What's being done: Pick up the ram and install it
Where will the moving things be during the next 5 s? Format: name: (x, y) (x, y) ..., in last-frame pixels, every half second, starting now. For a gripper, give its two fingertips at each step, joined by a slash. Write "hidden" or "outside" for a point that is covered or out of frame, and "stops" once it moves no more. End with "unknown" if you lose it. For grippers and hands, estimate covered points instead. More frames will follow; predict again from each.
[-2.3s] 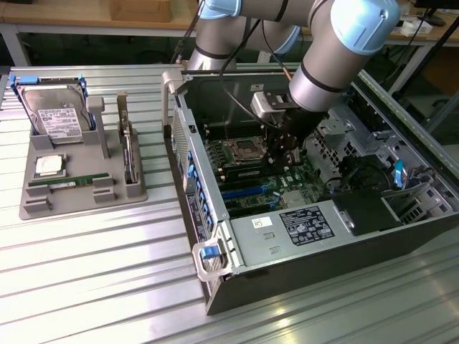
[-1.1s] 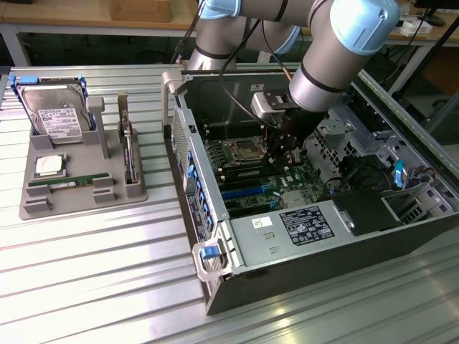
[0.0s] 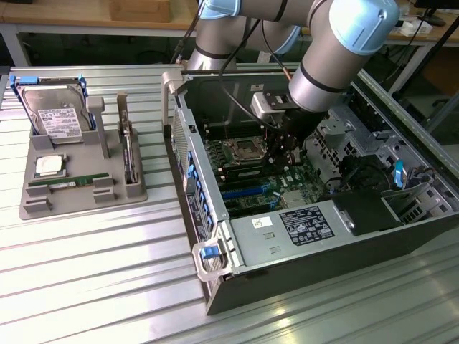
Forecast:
gripper: (265, 163)/(265, 163) (265, 163)/(265, 163) (265, 163)/(265, 163) (273, 162)/(273, 162) (279, 160)/(279, 161) stops

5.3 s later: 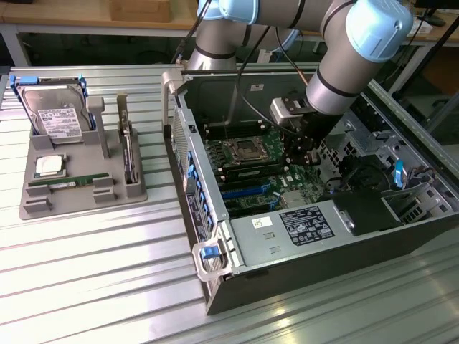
gripper: (282, 163)/(282, 163) (282, 163)/(282, 164) (282, 163)/(282, 164) (282, 163)/(282, 164) (282, 164)/(282, 164) (281, 165)/(281, 165) (282, 163)/(282, 164) (285, 156)/(285, 156) (284, 155)/(284, 155) (274, 157)/(274, 158) (263, 160)/(263, 160)

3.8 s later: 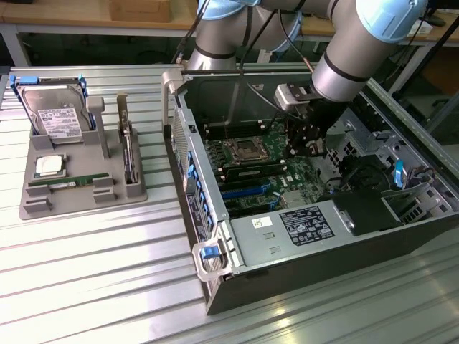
gripper: (286, 155)/(286, 155) (280, 156)/(280, 156) (268, 159)/(268, 159) (256, 161)/(256, 161) (247, 163)/(247, 163) (245, 161)/(245, 162) (244, 164)/(244, 165) (242, 169)/(242, 169) (241, 171)/(241, 172) (241, 172)/(241, 172) (245, 161)/(245, 161)

